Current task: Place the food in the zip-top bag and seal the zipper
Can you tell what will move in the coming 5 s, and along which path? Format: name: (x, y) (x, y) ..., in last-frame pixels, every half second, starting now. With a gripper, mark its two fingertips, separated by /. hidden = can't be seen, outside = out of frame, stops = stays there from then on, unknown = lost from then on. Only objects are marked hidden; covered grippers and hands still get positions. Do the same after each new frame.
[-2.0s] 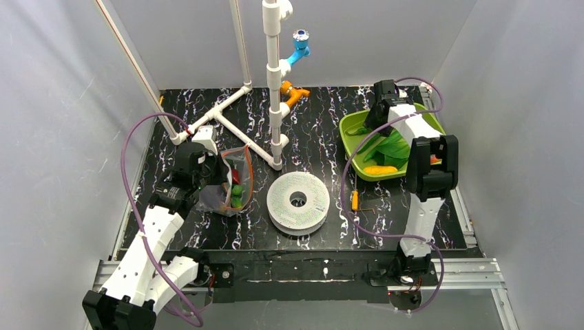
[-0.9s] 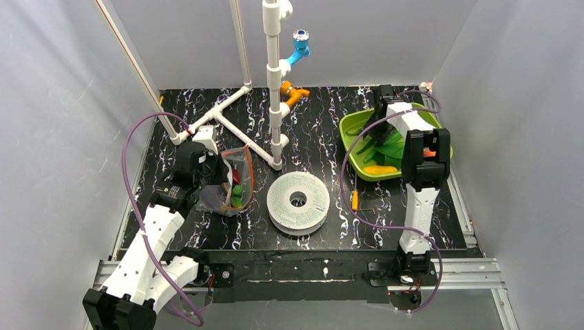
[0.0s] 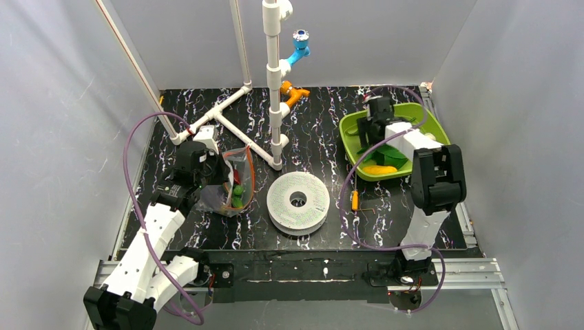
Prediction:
lime green plastic tray: (394, 141) (394, 141) (394, 141) (394, 141) (393, 140) (392, 139) (392, 139) (391, 139) (387, 138) (376, 134) (373, 133)
long smooth green chili: (382, 138) (381, 138) (381, 138) (381, 137) (379, 134) (378, 133) (378, 134) (377, 135) (374, 134) (364, 130) (361, 129)
yellow mango: (380, 170) (380, 170) (380, 170) (380, 170) (375, 167) (374, 167) (373, 167) (372, 167) (365, 164) (348, 155) (341, 152)
red-orange peach: hidden hidden hidden (430, 159) (429, 158) (429, 158) (428, 158) (427, 159) (422, 157) (408, 153) (404, 152)
bok choy: (405, 149) (405, 149) (405, 149) (404, 150) (403, 150) (402, 149) (402, 149) (400, 149) (395, 148) (383, 145) (382, 145)
wavy dark green chili: (381, 125) (381, 125) (381, 125) (381, 125) (381, 124) (381, 124) (381, 124) (381, 123) (378, 122) (369, 120) (367, 119)
slender green cucumber: (389, 142) (389, 142) (389, 142) (389, 142) (388, 141) (388, 140) (387, 140) (386, 139) (381, 138) (369, 134) (366, 133)
right gripper: (361, 145)/(372, 147) (359, 140)/(371, 151) (352, 137)/(364, 148) (352, 131)/(364, 140) (353, 128)/(365, 138) (351, 127)/(363, 138) (348, 127)/(361, 139) (341, 133)/(355, 144) (333, 129)/(346, 142) (321, 116)/(334, 129) (331, 116)/(344, 130)

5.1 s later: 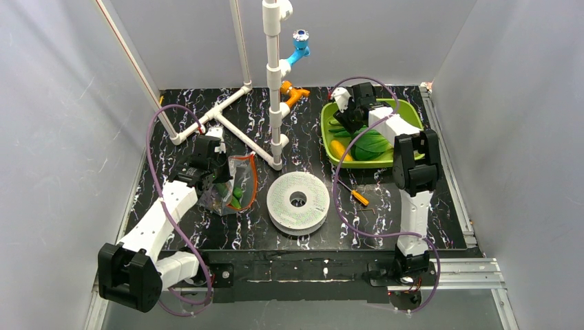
long smooth green chili: (360, 129) (360, 129) (360, 129) (360, 129) (360, 129) (360, 127) (363, 128) (363, 128) (365, 127) (354, 143) (322, 188)
right gripper: (336, 118)/(349, 131) (337, 116)/(349, 130) (340, 112)/(350, 128) (338, 115)/(353, 126) (341, 116)/(354, 128) (348, 119)/(356, 129) (353, 121)/(360, 131) (354, 121)/(360, 130) (359, 126)/(363, 131) (350, 147)/(355, 150) (322, 194)/(324, 198)

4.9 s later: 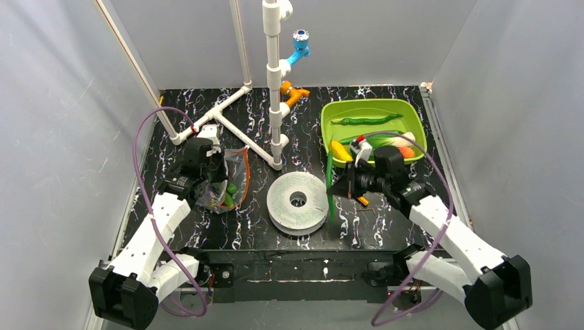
long smooth green chili: (330, 183) (291, 208) (257, 214) (238, 203) (229, 189) (230, 182) (234, 180) stops
right gripper: (328, 190)/(331, 193) (294, 214)/(297, 218) (259, 220)/(263, 224) (238, 207)/(242, 211) (228, 189)/(231, 194) (230, 181)/(235, 189) (240, 182)/(247, 201) (319, 155)/(335, 170) (337, 146)/(353, 155) (333, 144)/(351, 154) (336, 147)/(349, 151)

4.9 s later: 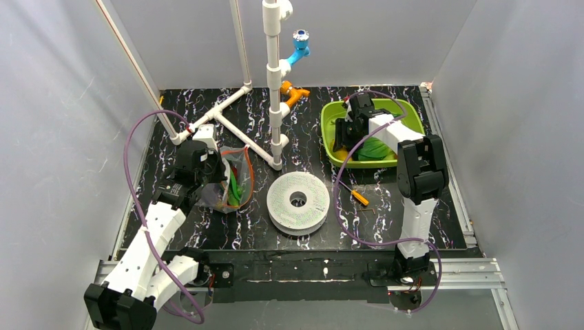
yellow mango: (341, 150) (346, 141) (331, 164) (277, 182) (246, 176) (239, 176) (237, 180) stops
right gripper: (335, 149)/(348, 154) (340, 137)/(353, 140) (327, 160)/(339, 165) (271, 182)/(287, 190) (239, 174)/(253, 183) (235, 175)/(249, 182) (242, 182)/(257, 187) (269, 202)/(285, 205) (270, 201)/(286, 207) (323, 169)/(339, 176) (366, 146)/(383, 154)

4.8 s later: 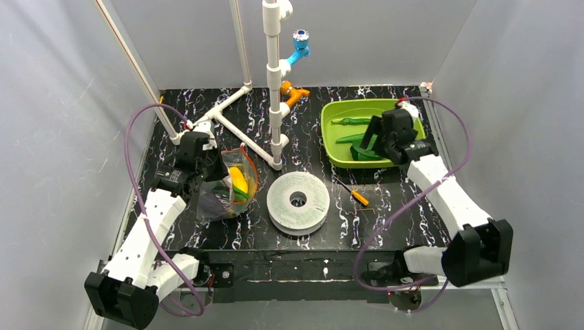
red-orange peach: hidden hidden (402, 152) (400, 152) (398, 151) (400, 148) (395, 135) (323, 166) (290, 173) (248, 176) (239, 177)
right gripper: (362, 148)/(378, 155) (372, 144)/(391, 152) (382, 140)/(405, 149) (385, 141)/(408, 149) (386, 143)/(408, 150) (389, 146)/(408, 150) (381, 135)/(399, 140) (342, 155)/(356, 161) (287, 181)/(301, 187) (246, 182)/(261, 190) (232, 177)/(250, 182)

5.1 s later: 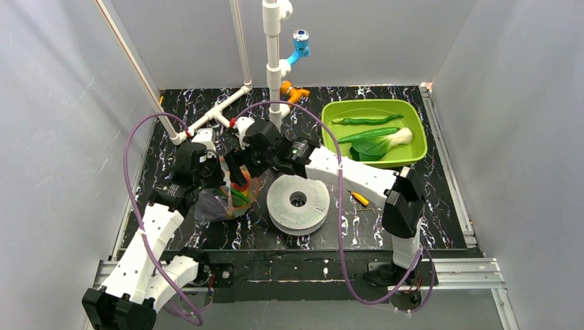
clear zip-top bag with orange zipper: (227, 189) (226, 189) (236, 197) (239, 203) (239, 208) (238, 208) (232, 204) (228, 204) (227, 207) (226, 209) (227, 213)
long smooth green chili: (234, 191) (234, 192) (242, 203) (245, 209) (245, 213) (242, 214) (231, 215) (224, 216) (222, 216) (221, 217) (224, 221)
yellow mango: (239, 185) (239, 185) (252, 199) (256, 206) (257, 210) (255, 209) (252, 208) stops
red-orange peach: (240, 180) (239, 181) (248, 196) (252, 204) (252, 208) (249, 207) (240, 199) (233, 196) hidden hidden (234, 206)
left gripper: (220, 186)/(224, 183) (221, 187)/(224, 184) (227, 189)/(230, 186) (231, 192)/(234, 188) (233, 194)/(235, 191) (230, 194)/(233, 190) (226, 199)/(239, 185) (234, 203)/(252, 186) (239, 198)/(248, 190) (237, 196)/(240, 193) (238, 197)/(241, 194)
right gripper: (231, 177)/(251, 181) (249, 177)/(265, 193) (274, 154)/(276, 176) (275, 159)/(276, 181) (265, 174)/(269, 193) (259, 183)/(262, 190) (254, 179)/(256, 181) (251, 175)/(253, 178) (250, 177)/(252, 179) (251, 176)/(253, 183) (254, 174)/(256, 189)

